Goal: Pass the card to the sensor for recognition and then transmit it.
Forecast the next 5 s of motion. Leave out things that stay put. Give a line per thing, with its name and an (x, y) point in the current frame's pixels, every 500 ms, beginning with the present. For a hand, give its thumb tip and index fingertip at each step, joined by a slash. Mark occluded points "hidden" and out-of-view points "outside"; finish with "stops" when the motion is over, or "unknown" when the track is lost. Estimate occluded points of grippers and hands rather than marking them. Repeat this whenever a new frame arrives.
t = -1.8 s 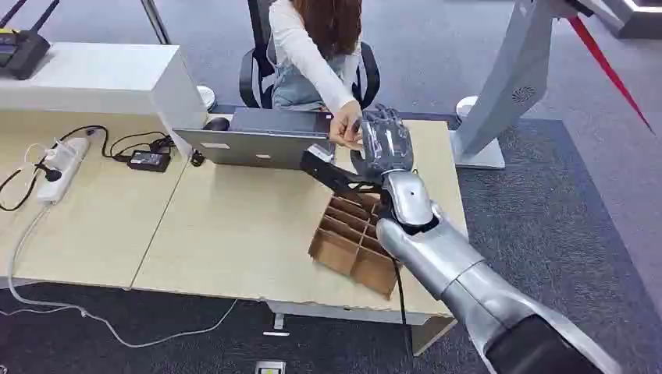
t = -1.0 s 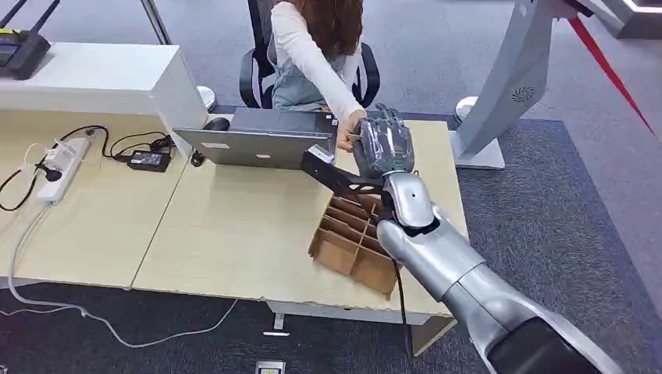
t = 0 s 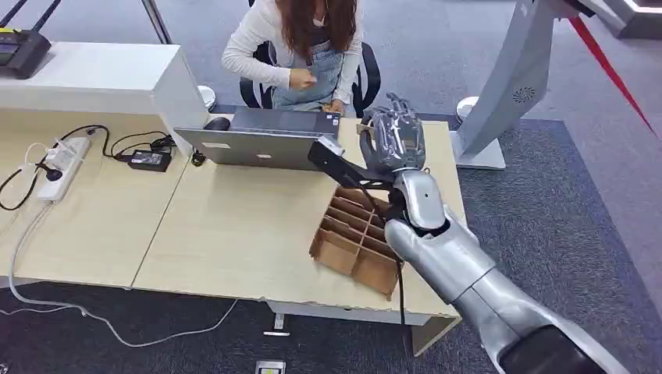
pale plastic card: (369, 131) (445, 150) (485, 183) (486, 219) (473, 238) (455, 247) (435, 249) (427, 249) (440, 221) (465, 153) (462, 107)
grey robot hand: (365, 132)/(365, 124) (441, 150)/(446, 142) (481, 182)/(488, 174) (482, 219)/(488, 211) (468, 238)/(474, 231) (449, 246)/(454, 240) (427, 250)/(431, 242) (419, 250)/(424, 242) (431, 221)/(435, 213) (456, 153)/(459, 144) (456, 109)/(460, 99)
human hand on the left: (312, 76)/(316, 82) (312, 97)/(314, 102) (312, 106)/(313, 112) (311, 106)/(312, 112) (311, 106)/(312, 112) (311, 106)/(312, 112) (311, 106)/(312, 112) (311, 106)/(312, 112) (310, 106)/(311, 112) (313, 92)/(314, 99) (360, 68)/(365, 89)

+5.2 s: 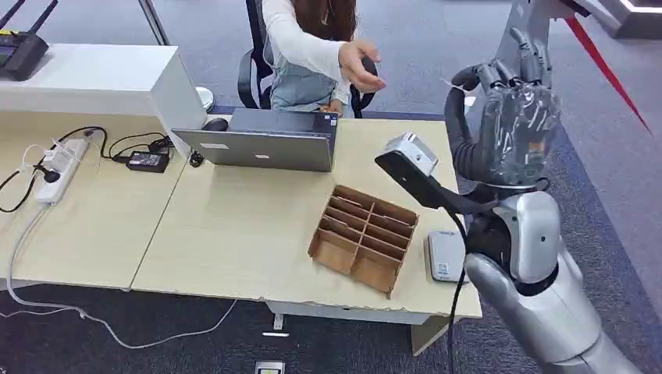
pale plastic card: (460, 89) (386, 101) (312, 113) (301, 123) (376, 97) (352, 92) hidden hidden hidden hidden hidden
grey robot hand: (456, 91)/(460, 81) (382, 104)/(385, 93) (308, 117)/(310, 106) (296, 132)/(297, 115) (284, 151)/(291, 87) (291, 154)/(305, 74) (348, 182)/(373, 107) (381, 211)/(413, 143) (386, 220)/(420, 154) (383, 206)/(382, 193) (367, 244)/(391, 164)
human hand on the left: (379, 58)/(386, 85) (343, 81)/(344, 103) (307, 105)/(301, 120) (302, 118)/(298, 131) (370, 94)/(367, 103) (340, 87)/(342, 96) (308, 97)/(306, 107) (298, 96)/(293, 109) (297, 96)/(292, 108) stops
human hand on the right: (321, 106)/(322, 112) outside outside outside outside (342, 87)/(348, 100) (312, 93)/(311, 106) (300, 95)/(296, 108) (298, 96)/(294, 108) stops

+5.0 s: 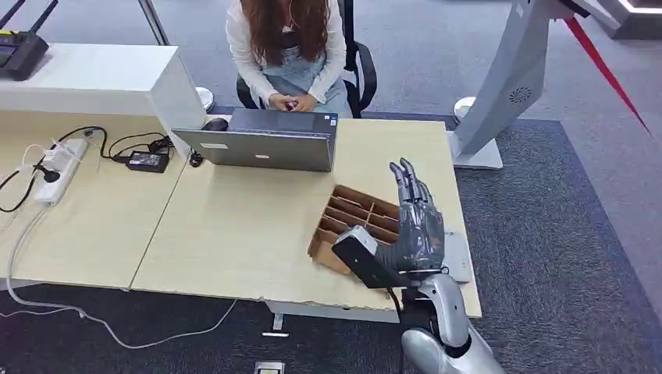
grey robot hand: (367, 244)/(391, 164) (362, 240)/(385, 164) (359, 229)/(385, 166) (360, 227)/(387, 168) (362, 228)/(389, 171) (367, 225)/(394, 175) (368, 225)/(396, 176) (370, 225)/(397, 177) (379, 223)/(392, 196) (387, 221)/(386, 215) (387, 221)/(386, 215)

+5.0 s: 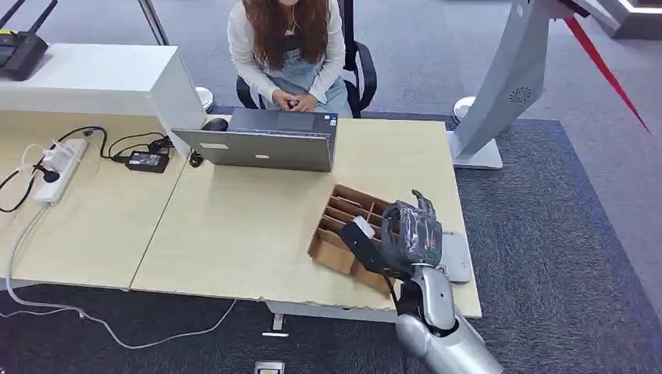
grey robot hand: (387, 221)/(386, 215) (378, 227)/(388, 199) (376, 232)/(396, 190) (375, 235)/(397, 189) (379, 231)/(395, 192) (384, 228)/(397, 191) (384, 230)/(399, 189) (384, 231)/(401, 189) (384, 233)/(400, 193) (385, 235)/(398, 198) (384, 236)/(396, 201)

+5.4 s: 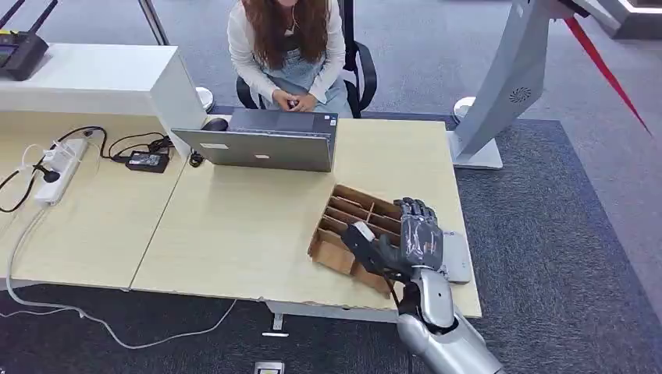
tan card: (392, 224) (395, 226) (398, 227) (398, 227) (400, 226) (405, 208) (409, 189) (414, 170) (385, 151) (356, 131) (327, 112)
grey robot hand: (384, 237)/(394, 202) (387, 230)/(393, 209) (391, 224)/(391, 216) (391, 224)/(391, 216) (393, 223)/(393, 215) (397, 204)/(397, 196) (401, 185)/(401, 177) (405, 165)/(405, 158) (377, 148)/(377, 140) (349, 132)/(349, 122) (321, 115)/(321, 104)
human hand on the left: (295, 98)/(291, 110) (295, 98)/(291, 110) (295, 98)/(291, 110) (298, 96)/(293, 108) (301, 96)/(296, 110) (323, 92)/(321, 111) (345, 88)/(345, 112) (367, 84)/(370, 114) (352, 91)/(352, 116) (338, 98)/(334, 118) (323, 105)/(317, 121)
human hand on the right: (297, 98)/(293, 110) (297, 98)/(293, 110) (297, 98)/(293, 110) (300, 97)/(294, 108) (303, 96)/(298, 108) (309, 99)/(306, 109) (314, 102)/(314, 110) (320, 104)/(323, 111) outside outside outside

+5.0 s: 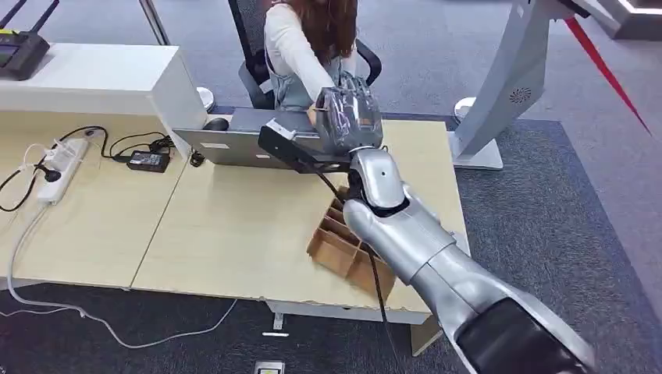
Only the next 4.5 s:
tan card: (327, 112) (328, 126) (359, 121) hidden hidden hidden hidden hidden hidden hidden
grey robot hand: (321, 115)/(321, 104) (323, 131)/(322, 119) (318, 142)/(318, 116) (351, 150)/(346, 117) (413, 158)/(399, 128) (475, 165)/(452, 138) (465, 186)/(474, 156) (456, 207)/(496, 174) (447, 227)/(518, 191) (443, 227)/(517, 192)
human hand on the left: (323, 105)/(317, 121) (334, 116)/(330, 130) (361, 114)/(362, 123) (357, 108)/(360, 115) (325, 106)/(325, 113) (293, 103)/(291, 111) stops

